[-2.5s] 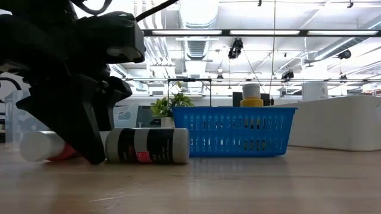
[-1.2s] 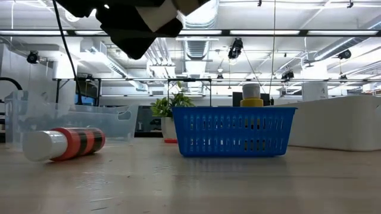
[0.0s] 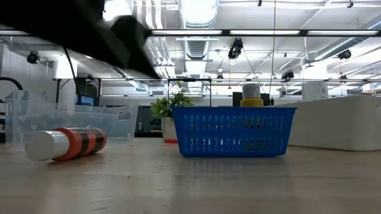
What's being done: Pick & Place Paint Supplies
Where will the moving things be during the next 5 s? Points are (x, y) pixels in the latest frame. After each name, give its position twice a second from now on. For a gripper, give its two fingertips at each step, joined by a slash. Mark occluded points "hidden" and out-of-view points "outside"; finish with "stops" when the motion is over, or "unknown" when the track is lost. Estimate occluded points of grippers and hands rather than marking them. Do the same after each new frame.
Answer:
gray paint bottle: hidden hidden hidden hidden hidden hidden (184, 30) (185, 88) (191, 91) (192, 98) (201, 100)
blue plastic basket: (233, 131) (233, 131) (233, 131) (233, 131) (233, 131) (233, 131) (233, 131) (233, 131) (232, 131) (228, 131) (221, 131)
robot's left gripper: (159, 81)/(120, 72) outside outside outside outside outside (167, 21)/(156, 21) (184, 71)/(171, 74) (186, 70)/(172, 72) (195, 77)/(182, 78) (202, 80)/(189, 82)

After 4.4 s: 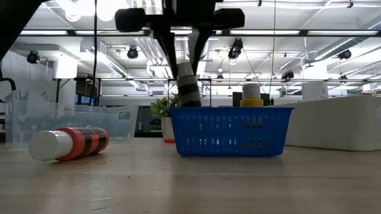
gray paint bottle: (189, 97) (202, 100) (194, 101) (183, 97) (192, 99) (196, 109) (199, 117) (207, 117) stops
blue plastic basket: (230, 131) (221, 131) (221, 131) (228, 131) (233, 131) stops
robot's left gripper: (191, 75)/(177, 77) (203, 80)/(190, 82) (195, 82)/(182, 83) (184, 79)/(168, 79) (194, 80)/(178, 80) (196, 92)/(182, 93) (206, 95)/(184, 99) (210, 77)/(195, 81) (174, 20)/(166, 13) (79, 49)/(44, 50) (95, 124)/(71, 130)

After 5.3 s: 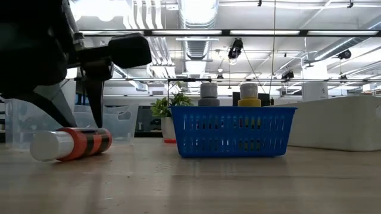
orange paint bottle: (72, 144) (85, 146) (99, 147) (103, 148) (102, 149) (157, 61) (199, 7) (218, 9) (216, 9) (221, 7) (225, 5)
robot's left gripper: (103, 126)/(79, 132) (114, 139)/(90, 144) (106, 152)/(76, 159) (104, 158)/(68, 167) (97, 172)/(58, 183) (157, 66)/(128, 65) (203, 36)/(191, 31) (218, 35)/(212, 28) (216, 36)/(210, 29) (217, 36)/(211, 29) (194, 17)/(180, 6)

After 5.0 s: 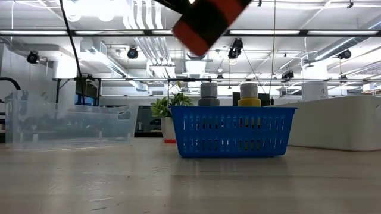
orange paint bottle: (225, 5) (235, 25) (245, 46) (252, 76) (259, 101) (262, 112) (263, 114) stops
robot's left gripper: (194, 17)/(180, 6) outside outside outside outside outside outside outside (168, 41)/(174, 41) (176, 40)/(174, 40) (176, 38)/(173, 37)
robot's right gripper: outside outside (235, 13)/(233, 23) (249, 46)/(248, 53) (250, 70)/(248, 76) (258, 88)/(256, 93) (259, 86)/(255, 95) (253, 26)/(245, 47) (298, 5)/(282, 27) (356, 23)/(336, 45) outside

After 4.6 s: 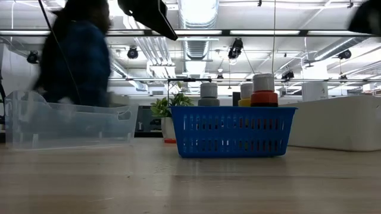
dark red paint bottle: hidden hidden hidden hidden hidden hidden hidden hidden hidden (377, 7) (373, 23)
robot's left gripper: (177, 39)/(174, 39) (176, 38)/(173, 37) (179, 30)/(176, 26) (179, 19)/(174, 13) (178, 16)/(172, 9) (178, 16)/(172, 10) (178, 16)/(172, 9) (177, 27)/(171, 22) outside outside outside
robot's right gripper: outside/(380, 41) outside outside outside outside outside outside outside outside outside (365, 6)/(348, 32)

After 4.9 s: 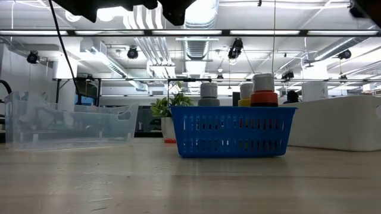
dark red paint bottle: (375, 8) (366, 80) (362, 137) (367, 158) (373, 160) (374, 161) (370, 160) (367, 160) (354, 140) (329, 90) (304, 41)
robot's right gripper: outside/(353, 8) (356, 103)/(332, 115) (338, 109)/(306, 118) outside outside outside outside outside outside outside/(372, 35) (347, 21)/(324, 31)

